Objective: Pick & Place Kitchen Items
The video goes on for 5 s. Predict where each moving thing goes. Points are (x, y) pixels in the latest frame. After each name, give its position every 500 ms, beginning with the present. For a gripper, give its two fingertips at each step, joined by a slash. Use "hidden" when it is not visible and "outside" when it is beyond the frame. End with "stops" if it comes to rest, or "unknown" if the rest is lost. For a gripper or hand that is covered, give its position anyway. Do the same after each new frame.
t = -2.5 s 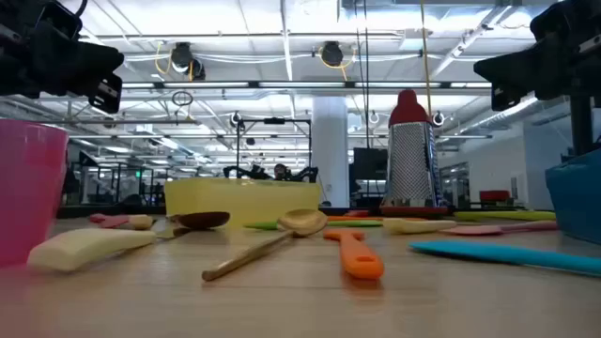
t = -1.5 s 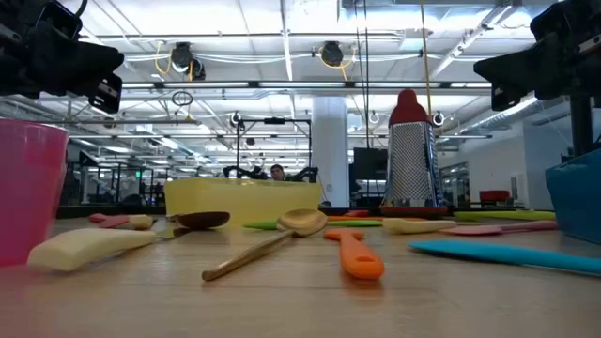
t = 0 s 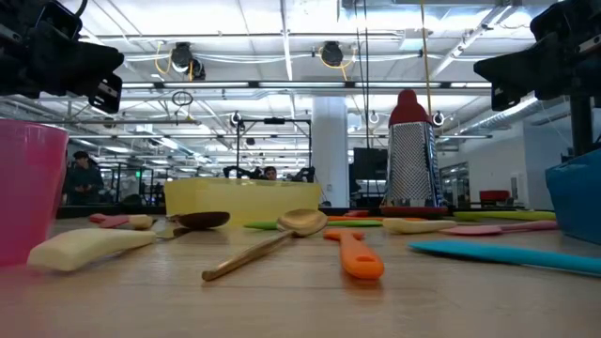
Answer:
robot's left gripper: (120, 56)/(114, 52) (120, 56)/(114, 52) (120, 56)/(114, 52) (120, 56)/(114, 52) (120, 56)/(114, 52) (120, 56)/(114, 52) (120, 56)/(114, 52) (120, 56)/(114, 52) (120, 56)/(114, 52) (120, 56)/(114, 52) (120, 40)/(114, 35)

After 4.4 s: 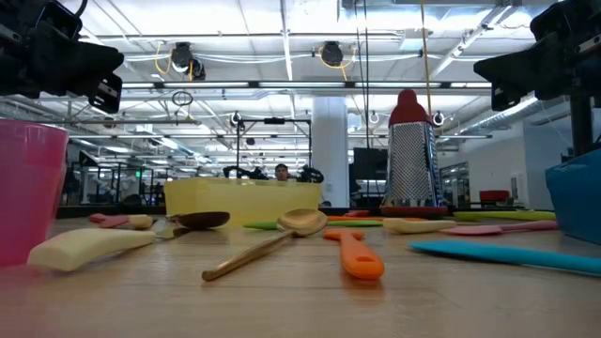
robot's left gripper: (120, 56)/(114, 52) (120, 42)/(114, 37) (124, 30)/(119, 25) (123, 22)/(118, 17) (147, 48)/(145, 44) (146, 41)/(144, 38) (146, 38)/(145, 36) (149, 45)/(147, 40) (153, 62)/(149, 52) (152, 56)/(148, 46) (172, 51)/(169, 43)

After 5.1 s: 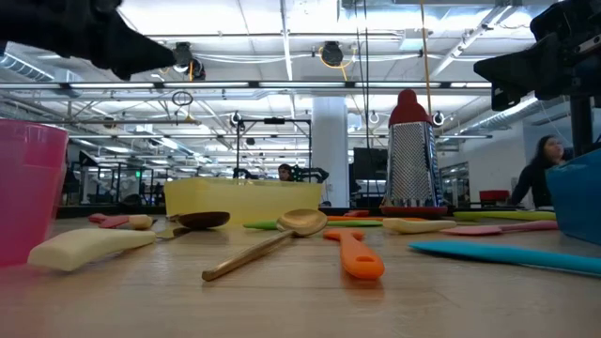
cream-handled knife 1: (144, 221) (144, 221) (144, 221) (144, 221) (144, 221) (143, 221) (141, 221) (149, 221) (164, 199) (181, 172) (198, 144)
dark metal spoon: (197, 220) (197, 220) (197, 220) (197, 220) (197, 220) (197, 220) (197, 220) (197, 220) (202, 220) (207, 220) (213, 220)
robot's left gripper: (178, 62)/(174, 55) (187, 118)/(180, 116) (198, 156)/(191, 157) (189, 181)/(179, 186) (156, 199)/(137, 207) (155, 219)/(134, 226) (157, 225)/(135, 231) (154, 233)/(131, 239) (144, 236)/(136, 238) (155, 220)/(149, 221) (190, 159)/(186, 160)
robot's right gripper: (480, 86)/(479, 87) (480, 86)/(479, 86) (477, 75)/(476, 76) (469, 42)/(464, 46) (450, 42)/(441, 50) (428, 40)/(421, 48) (418, 53)/(412, 59) (418, 52)/(412, 59) (418, 54)/(411, 62) (417, 58)/(411, 65) (417, 62)/(411, 69)

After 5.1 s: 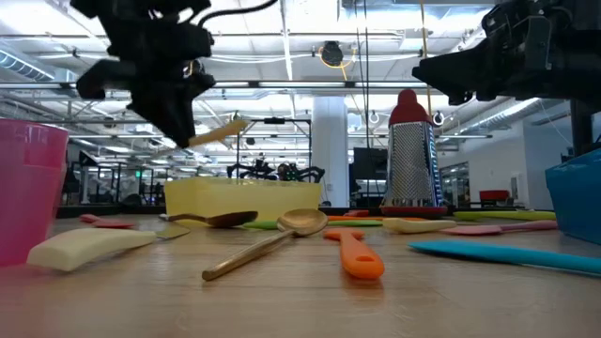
cream-handled knife 1: (201, 139) (175, 86) (99, 32) hidden hidden hidden hidden hidden hidden hidden hidden
pink plastic bin: (28, 191) (28, 191) (28, 191) (28, 191) (31, 191) (43, 191) (43, 191) (43, 191) (43, 191) (42, 191) (36, 191)
robot's left gripper: (194, 145)/(190, 146) (193, 84)/(188, 81) (97, 15)/(90, 4) outside outside outside outside (164, 31)/(167, 17) (211, 99)/(217, 79) (154, 204)/(171, 188) (123, 223)/(145, 209)
robot's right gripper: (417, 61)/(411, 68) (417, 61)/(411, 68) (417, 62)/(411, 71) (417, 63)/(411, 72) (417, 63)/(411, 72) (417, 63)/(411, 71) (417, 63)/(411, 72) (417, 63)/(411, 72) (417, 67)/(411, 75) (417, 72)/(411, 80) (417, 73)/(411, 81)

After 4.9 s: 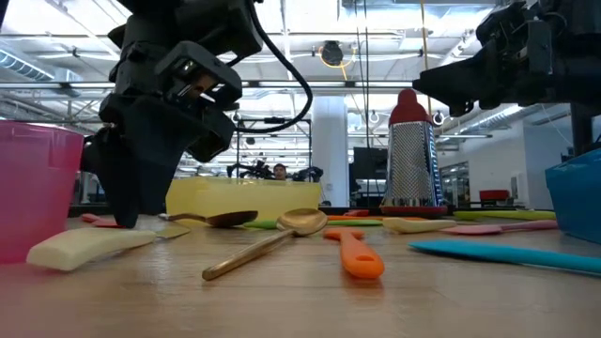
cream-handled knife 2: (105, 244) (99, 244) (127, 239) (165, 232) (194, 227) (194, 227) (193, 209) (191, 150) (108, 108) hidden hidden
robot's left gripper: (126, 223)/(147, 208) (131, 242)/(158, 230) (190, 239)/(195, 236) (225, 233)/(229, 231) (223, 234)/(225, 234) (214, 234)/(214, 236) (228, 224)/(229, 224) (221, 156)/(223, 154) (104, 113)/(105, 111) outside outside

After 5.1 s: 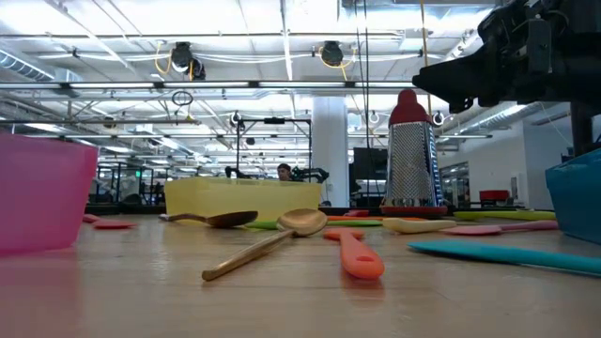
cream-handled knife 3: (426, 225) (426, 225) (426, 225) (426, 225) (426, 225) (426, 225) (426, 225) (425, 225) (416, 223) (387, 204) (344, 158)
robot's left gripper: outside outside outside outside outside (109, 62)/(118, 50) (182, 59)/(189, 54) (201, 68)/(209, 65) (203, 75)/(210, 72) (214, 80)/(221, 76) (282, 102)/(285, 100)
robot's right gripper: (417, 69)/(411, 77) (417, 68)/(411, 75) (417, 67)/(411, 74) (417, 68)/(411, 75) (418, 76)/(410, 84) (408, 66)/(395, 77) (429, 139)/(411, 147) (437, 217)/(421, 217) (425, 227)/(418, 227) (393, 207)/(390, 207) (351, 158)/(349, 159)

